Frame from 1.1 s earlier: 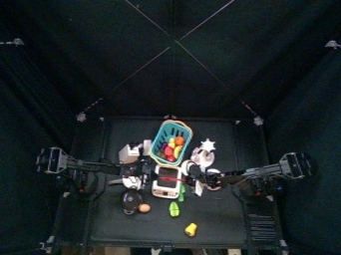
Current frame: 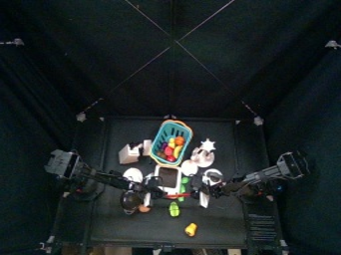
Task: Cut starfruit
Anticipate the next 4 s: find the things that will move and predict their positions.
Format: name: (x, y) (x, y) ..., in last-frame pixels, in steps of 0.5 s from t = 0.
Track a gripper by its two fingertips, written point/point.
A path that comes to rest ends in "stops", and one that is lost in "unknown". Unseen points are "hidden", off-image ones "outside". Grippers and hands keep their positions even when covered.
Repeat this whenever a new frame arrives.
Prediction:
red toy knife: (180, 195) (180, 203) (180, 205) (180, 206) stops
green starfruit half: (175, 212) (175, 212) (175, 212) (175, 212) (175, 212) (175, 212) (174, 211) (175, 217) (176, 225)
robot's left gripper: (164, 199)/(164, 202) (164, 208)/(164, 210) (163, 211)/(163, 213) stops
robot's right gripper: (189, 194)/(189, 192) (190, 201)/(190, 200) (189, 204)/(189, 203) stops

